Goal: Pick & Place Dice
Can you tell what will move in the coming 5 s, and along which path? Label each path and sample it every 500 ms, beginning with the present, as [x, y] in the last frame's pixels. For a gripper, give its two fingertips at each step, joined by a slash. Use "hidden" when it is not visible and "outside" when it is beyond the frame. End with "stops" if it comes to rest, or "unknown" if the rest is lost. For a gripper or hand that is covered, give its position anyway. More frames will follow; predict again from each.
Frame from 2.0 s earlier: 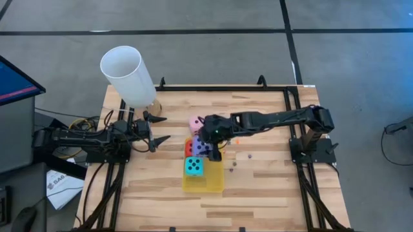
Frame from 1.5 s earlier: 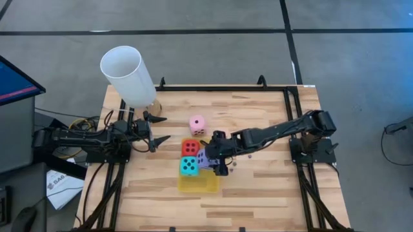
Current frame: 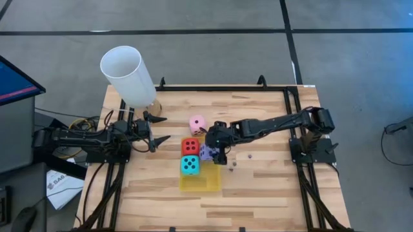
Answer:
robot's right gripper: [210, 155]/[211, 139] [210, 155]/[210, 138] [212, 154]/[211, 143] [214, 149]/[213, 146] [213, 140]/[213, 140] [225, 120]/[225, 120] [238, 111]/[238, 111] [244, 107]/[244, 107] stops

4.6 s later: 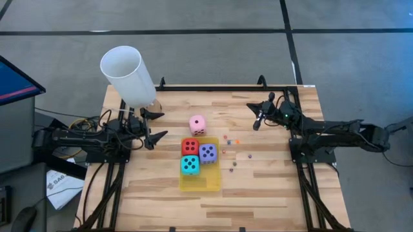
robot's left gripper: [164, 114]/[168, 130] [164, 114]/[167, 130] [164, 114]/[167, 130] [163, 111]/[167, 126] [165, 116]/[167, 124] [168, 117]/[169, 120] [182, 117]/[182, 117] [194, 118]/[194, 118] [201, 123]/[201, 123] [201, 130]/[201, 130] [206, 135]/[206, 135]

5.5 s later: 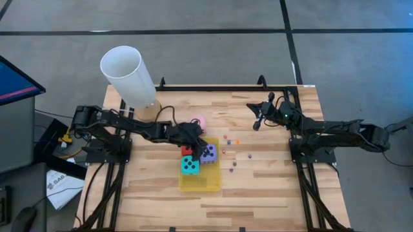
robot's left gripper: [208, 145]/[208, 145] [206, 151]/[206, 151] [207, 148]/[207, 148] [206, 145]/[206, 145] [206, 143]/[206, 143] [205, 139]/[205, 139] [198, 119]/[198, 119] [198, 114]/[201, 119] [195, 110]/[203, 123] [195, 109]/[203, 124] [192, 108]/[201, 121]

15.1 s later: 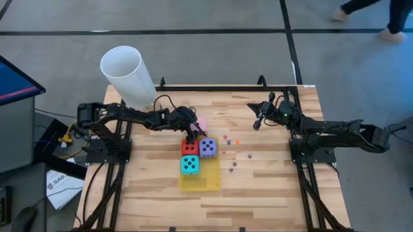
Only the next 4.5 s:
large pink die: [198, 126] [200, 120] [202, 113] [205, 118] [207, 131] [209, 144] [214, 161] [208, 164] stops
robot's left gripper: [196, 120]/[201, 133] [198, 119]/[203, 132] [203, 110]/[207, 125] [198, 104]/[203, 121] [199, 118]/[204, 136] [206, 135]/[209, 153] [212, 151]/[215, 169] [207, 155]/[210, 172] stops

